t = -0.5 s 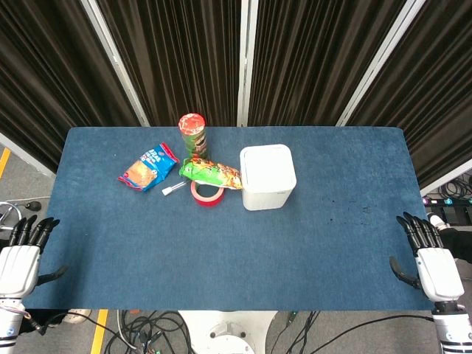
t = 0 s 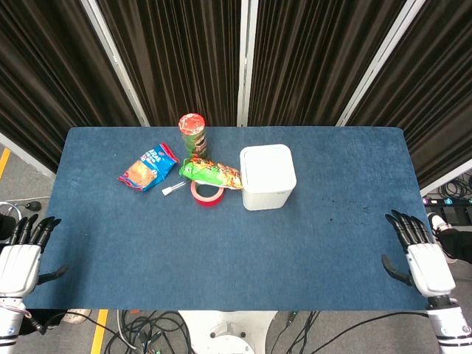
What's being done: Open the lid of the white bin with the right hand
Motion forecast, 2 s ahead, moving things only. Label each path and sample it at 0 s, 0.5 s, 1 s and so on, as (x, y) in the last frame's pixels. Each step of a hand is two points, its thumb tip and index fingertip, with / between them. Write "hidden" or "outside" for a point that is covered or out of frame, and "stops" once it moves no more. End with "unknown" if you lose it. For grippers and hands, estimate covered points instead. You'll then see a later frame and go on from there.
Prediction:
white bin lid: (268, 168) (268, 168) (264, 165) (266, 158) (266, 142)
right robot hand: (383, 255)/(386, 215) (319, 210)/(305, 172) (280, 197)/(266, 176) (300, 203)/(290, 174) (364, 229)/(363, 188)

